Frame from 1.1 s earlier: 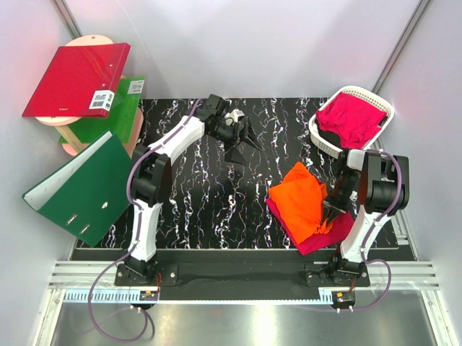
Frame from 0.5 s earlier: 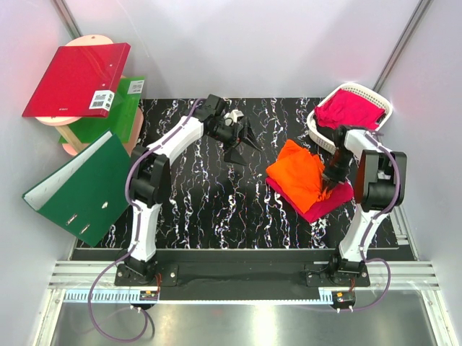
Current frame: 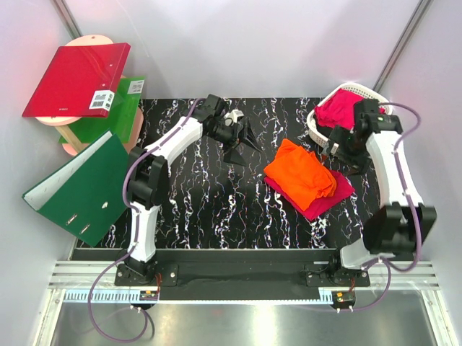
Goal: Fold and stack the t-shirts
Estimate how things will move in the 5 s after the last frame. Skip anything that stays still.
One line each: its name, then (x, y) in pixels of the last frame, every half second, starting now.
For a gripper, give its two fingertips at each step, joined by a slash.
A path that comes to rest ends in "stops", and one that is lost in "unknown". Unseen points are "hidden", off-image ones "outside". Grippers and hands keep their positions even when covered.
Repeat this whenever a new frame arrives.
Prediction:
orange t-shirt: (300, 176) (300, 176) (301, 177) (302, 178) (313, 180) (320, 181) (321, 183) (343, 187) (351, 188) stops
folded crimson t-shirt: (310, 189) (310, 189) (310, 189) (311, 189) (325, 184) (331, 185) (332, 185) (349, 186) (358, 187) stops
robot's left gripper: (247, 164)/(262, 151) (239, 163)/(256, 152) (191, 120)/(210, 108) (194, 128)/(213, 116) (196, 133)/(214, 121) (197, 133)/(215, 121) (198, 134)/(216, 121) (198, 133)/(216, 121) (200, 134)/(217, 121) (201, 134)/(218, 122) (205, 136)/(223, 125)
robot's right gripper: (323, 162)/(347, 174) (291, 161)/(291, 161) (255, 158)/(255, 158) (266, 182)/(266, 182) (291, 204)/(291, 204) (284, 178)/(284, 178) (280, 181)/(280, 181) (306, 192)/(306, 192) (329, 194)/(329, 194) (306, 165)/(327, 166) (316, 137)/(336, 140)

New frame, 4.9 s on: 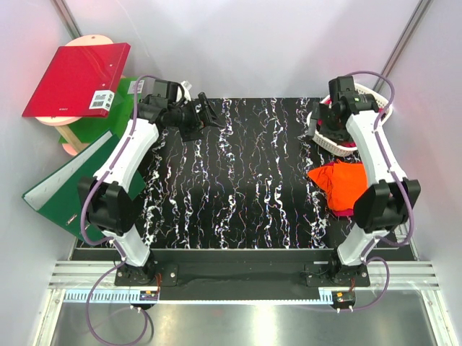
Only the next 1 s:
robot's right gripper: (311, 138)/(336, 143) (316, 132)/(316, 132) (309, 140)/(319, 142)

